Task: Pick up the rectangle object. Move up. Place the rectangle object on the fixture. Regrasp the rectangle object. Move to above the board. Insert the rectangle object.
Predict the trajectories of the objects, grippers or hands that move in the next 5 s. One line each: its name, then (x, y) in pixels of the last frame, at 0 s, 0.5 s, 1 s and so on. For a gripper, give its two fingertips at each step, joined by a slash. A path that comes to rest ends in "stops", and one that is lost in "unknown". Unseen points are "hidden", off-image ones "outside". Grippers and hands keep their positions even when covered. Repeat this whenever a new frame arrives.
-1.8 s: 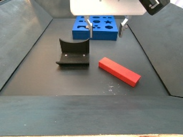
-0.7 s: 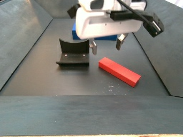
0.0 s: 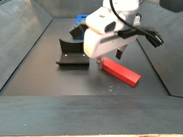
red rectangular block: (120, 72) (120, 72) (120, 72) (121, 72) (122, 72) (124, 67) (124, 63) (125, 60) (125, 56) (126, 52) (128, 47)
gripper: (102, 68)/(117, 59) (107, 70)/(116, 65) (108, 69)/(115, 65) (110, 70)/(116, 66) (110, 69)/(116, 65) (110, 64)/(117, 60) (111, 60)/(118, 56) (111, 58)/(118, 54) (111, 54)/(118, 51) (112, 50)/(119, 46) (112, 45)/(120, 41)

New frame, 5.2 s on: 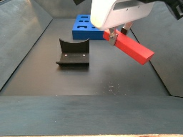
red rectangular block: (128, 45) (131, 38) (130, 30) (117, 20) (103, 10) (91, 3) (86, 8) (80, 12) (76, 15) (76, 16) (76, 27)
gripper: (113, 43)/(120, 40) (114, 36)/(122, 33) (115, 26)/(123, 23) (100, 8)/(110, 7) (91, 3)/(102, 4) (83, 3)/(94, 4) (77, 10)/(87, 10) (73, 9)/(84, 10) (70, 8)/(81, 8) (70, 7)/(81, 7) (71, 18)/(81, 18)

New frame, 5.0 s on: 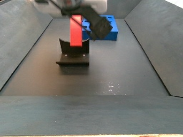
red rectangular block: (76, 27) (76, 38) (75, 43) stops
gripper: (71, 18)/(81, 18) (72, 32)/(81, 32) (64, 26)/(85, 27) (62, 10)/(85, 11) outside outside outside outside outside outside outside

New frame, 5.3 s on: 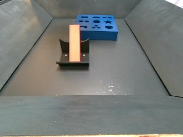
red rectangular block: (75, 43) (75, 43) (75, 43) (75, 41) (75, 30) (75, 20) hidden hidden hidden hidden hidden
gripper: (60, 1)/outside (62, 19)/(84, 18) (64, 33)/(84, 32) (71, 37)/(80, 37) (70, 26)/(80, 25) (68, 10)/(80, 10) outside outside outside outside outside

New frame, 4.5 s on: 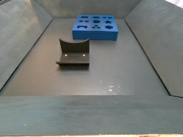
red rectangular block: hidden hidden hidden hidden hidden hidden (85, 1) (85, 2) (85, 3) (85, 4) (85, 7)
gripper: outside outside outside outside outside outside outside outside outside outside outside/(89, 0)

